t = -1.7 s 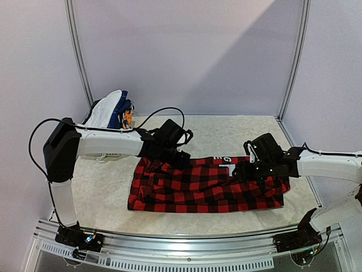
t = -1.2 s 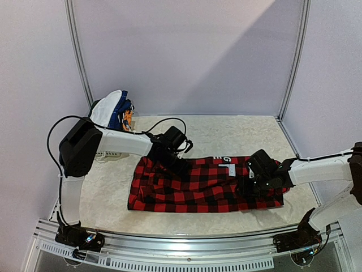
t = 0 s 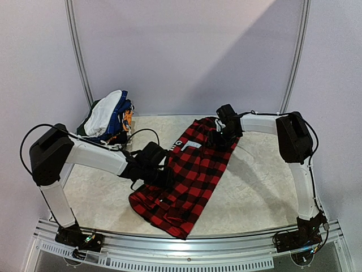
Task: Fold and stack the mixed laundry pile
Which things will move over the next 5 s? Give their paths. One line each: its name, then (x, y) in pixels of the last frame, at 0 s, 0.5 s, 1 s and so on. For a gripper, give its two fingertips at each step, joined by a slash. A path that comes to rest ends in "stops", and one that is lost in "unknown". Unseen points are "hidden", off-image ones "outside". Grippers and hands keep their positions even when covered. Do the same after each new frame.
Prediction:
red and black plaid shirt: (187, 176) (199, 177) (202, 176) stops
robot's left gripper: (165, 182)/(175, 183) (186, 191)/(195, 191) (182, 192)/(196, 192) (165, 184)/(180, 188) (164, 198)/(173, 202) (173, 210)/(173, 210) (167, 212)/(180, 217) (162, 220)/(173, 226) (167, 226)/(177, 232) (168, 229)/(176, 233) (173, 230)/(173, 230)
robot's right gripper: (206, 146)/(216, 147) (204, 142)/(214, 143) (202, 139)/(211, 141) (202, 136)/(212, 138) (212, 137)/(224, 138) (224, 151)/(237, 153) (230, 170)/(245, 171) (237, 200)/(250, 202) (241, 226)/(252, 227) (240, 228)/(247, 230) (241, 229)/(242, 229)

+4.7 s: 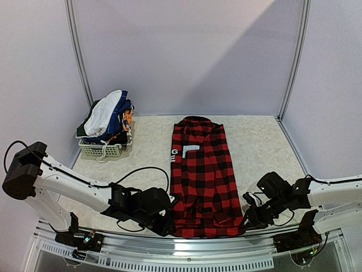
red and black plaid shirt: (204, 177) (204, 177) (203, 175) (203, 169) (203, 163) (202, 156) (202, 152) stops
robot's left gripper: (170, 229)/(176, 232) (173, 230)/(173, 230) (176, 218)/(176, 218) (178, 205)/(178, 205) (177, 182)/(177, 182) (176, 149)/(176, 149) (174, 146)/(174, 146) (175, 146)/(175, 146) (166, 135)/(183, 138) (180, 138)/(186, 140) (199, 161)/(202, 162)
robot's right gripper: (239, 228)/(244, 229) (241, 227)/(242, 228) (237, 211)/(238, 211) (236, 194)/(236, 194) (234, 172)/(234, 172) (232, 143)/(233, 143) (227, 141)/(227, 141) (225, 142)/(226, 142) (220, 132)/(232, 134) (211, 135)/(218, 136) (204, 157)/(206, 158)

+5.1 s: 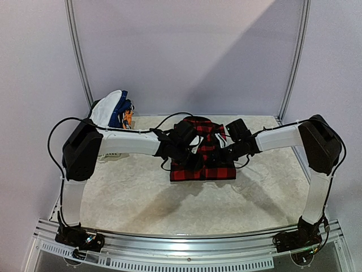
red and black plaid shirt: (202, 151) (202, 151) (202, 151) (201, 152) (199, 153) (198, 153) stops
robot's left gripper: (199, 166)/(202, 167) (200, 173)/(202, 174) (197, 170)/(200, 171) (190, 175)/(193, 177) (183, 179)/(186, 181) (169, 177)/(177, 181) (164, 177)/(172, 180) (164, 180)/(170, 182) (159, 185)/(169, 189) (167, 161)/(184, 179) (186, 169)/(189, 193)
robot's right gripper: (205, 163)/(208, 164) (206, 169)/(208, 170) (207, 164)/(211, 164) (213, 177)/(217, 178) (219, 183)/(223, 184) (218, 178)/(222, 178) (216, 181)/(220, 182) (218, 183)/(222, 183) (229, 189)/(234, 190) (239, 178)/(249, 179) (243, 177)/(254, 179)

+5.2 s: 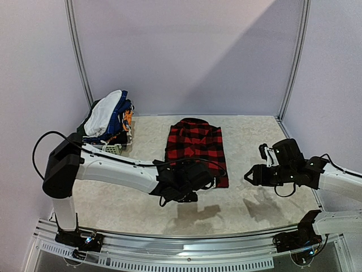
red and black plaid shirt: (196, 155) (196, 155) (196, 155) (195, 164) (194, 175) (196, 184) (197, 189) (198, 188) (200, 186) (200, 184) (200, 183)
robot's left gripper: (189, 167)/(191, 190) (192, 171)/(191, 189) (194, 175)/(193, 184) (193, 187)/(193, 187) (191, 211)/(191, 212) (196, 216)/(196, 217) (194, 214)/(194, 215) (196, 204)/(196, 206) (195, 184)/(194, 185) (201, 170)/(201, 171) (200, 162)/(200, 163)
robot's right gripper: (245, 177)/(255, 178) (246, 177)/(257, 178) (246, 177)/(257, 178) (245, 170)/(256, 172) (222, 169)/(231, 169) (204, 187)/(208, 186) (201, 198)/(204, 197) (201, 207)/(204, 206) (213, 186)/(220, 184) (242, 169)/(252, 169) (252, 166)/(262, 166)

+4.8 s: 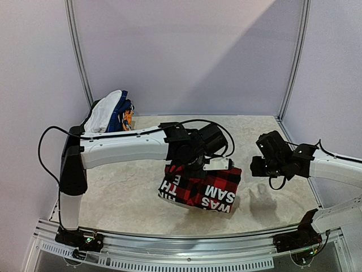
robot's left gripper: (201, 165)/(201, 166) (201, 161)/(201, 162) (201, 161)/(201, 162) (198, 146)/(201, 160) (184, 127)/(193, 138) (189, 152)/(197, 160) (184, 154)/(191, 160) (181, 156)/(187, 161) (178, 144)/(187, 150) (184, 163)/(192, 169) (178, 181)/(183, 185)
robot's right gripper: (251, 166)/(261, 167) (253, 166)/(263, 167) (253, 167)/(262, 167) (250, 168)/(260, 168) (226, 163)/(234, 164) (209, 162)/(216, 162) (211, 162)/(218, 162) (211, 161)/(217, 161) (208, 148)/(216, 148) (202, 182)/(208, 181) (205, 188)/(212, 187)

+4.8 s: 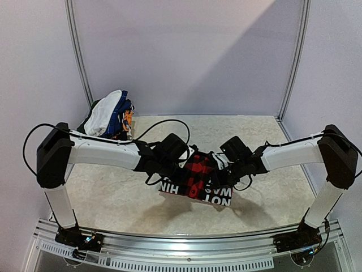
robot's left gripper: (183, 173)/(189, 178) (174, 183)/(180, 187) (162, 177)/(169, 183) (179, 163)/(186, 169) (186, 172)/(192, 177) (186, 175)/(192, 181) (183, 173)/(190, 179) (166, 181)/(173, 187) (154, 180)/(161, 185) (149, 187)/(156, 191) (148, 182)/(156, 187)
robot's right gripper: (204, 187)/(211, 186) (209, 189)/(215, 189) (219, 189)/(227, 188) (215, 162)/(222, 162) (220, 164)/(226, 165) (223, 166)/(229, 167) (218, 152)/(229, 153) (199, 160)/(211, 157) (181, 173)/(191, 171) (184, 179)/(194, 178) (193, 177)/(204, 175)

